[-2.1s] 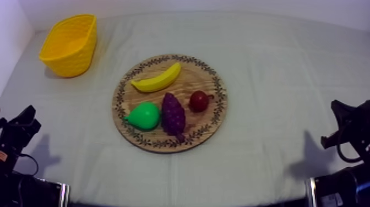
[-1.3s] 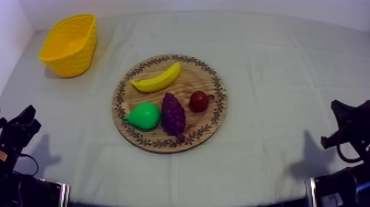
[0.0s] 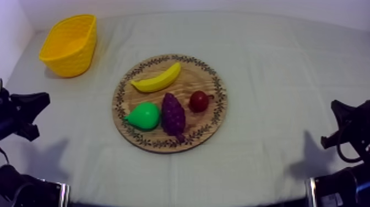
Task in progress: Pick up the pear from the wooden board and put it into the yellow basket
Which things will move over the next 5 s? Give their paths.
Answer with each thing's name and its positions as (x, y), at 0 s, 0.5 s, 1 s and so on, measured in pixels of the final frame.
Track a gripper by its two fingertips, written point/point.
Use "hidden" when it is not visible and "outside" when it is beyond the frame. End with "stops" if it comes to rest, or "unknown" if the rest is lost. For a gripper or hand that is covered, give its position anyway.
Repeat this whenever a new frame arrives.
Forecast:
robot's left gripper: (49, 100)/(49, 100) (51, 75)/(51, 75) (72, 45)/(72, 45) (107, 33)/(107, 33) (126, 41)/(126, 41) (134, 54)/(134, 55) (131, 61)/(131, 61) (129, 55)/(132, 67) (129, 57)/(134, 80) (123, 67)/(134, 104) (129, 82)/(138, 116)

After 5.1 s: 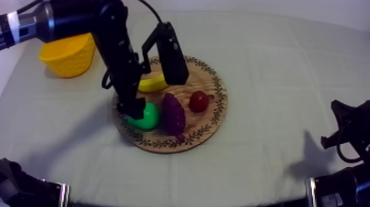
green toy pear: (144, 116) (144, 116) (143, 116) (143, 114) (144, 108) (147, 93) (150, 76) (150, 75) (146, 81) (130, 60) (96, 30)
robot's left gripper: (130, 84)/(139, 118) (135, 97)/(143, 128) (137, 103)/(146, 133) (138, 107)/(147, 128) (139, 106)/(148, 126) (140, 90)/(150, 113) (139, 72)/(151, 96) (139, 72)/(161, 91) (131, 83)/(161, 88) (119, 66)/(147, 68) (87, 37)/(111, 34)

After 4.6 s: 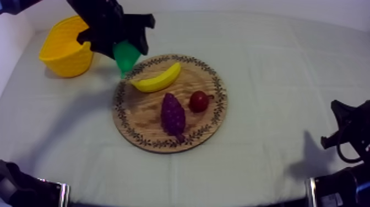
green toy pear: (127, 55) (88, 24) (76, 25) (64, 27) (61, 31) (71, 38) (79, 44) (75, 45) (73, 45) (78, 46) (79, 45)
robot's left gripper: (114, 59)/(142, 61) (79, 32)/(103, 29) (48, 23)/(68, 17) (47, 28)/(67, 23) (53, 40)/(71, 35) (63, 47)/(80, 43) (60, 52)/(85, 46) (55, 49)/(81, 44) (45, 38)/(73, 32) (37, 27)/(66, 20) (31, 29)/(60, 21)

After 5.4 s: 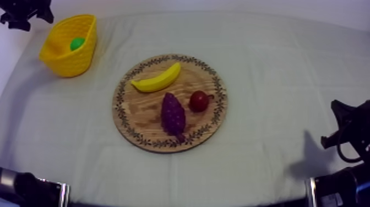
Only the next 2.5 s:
robot's left gripper: (27, 32)/(52, 27) (24, 49)/(45, 45) (20, 67)/(37, 65) (23, 86)/(34, 85) (34, 106)/(36, 106) (33, 113)/(33, 113)

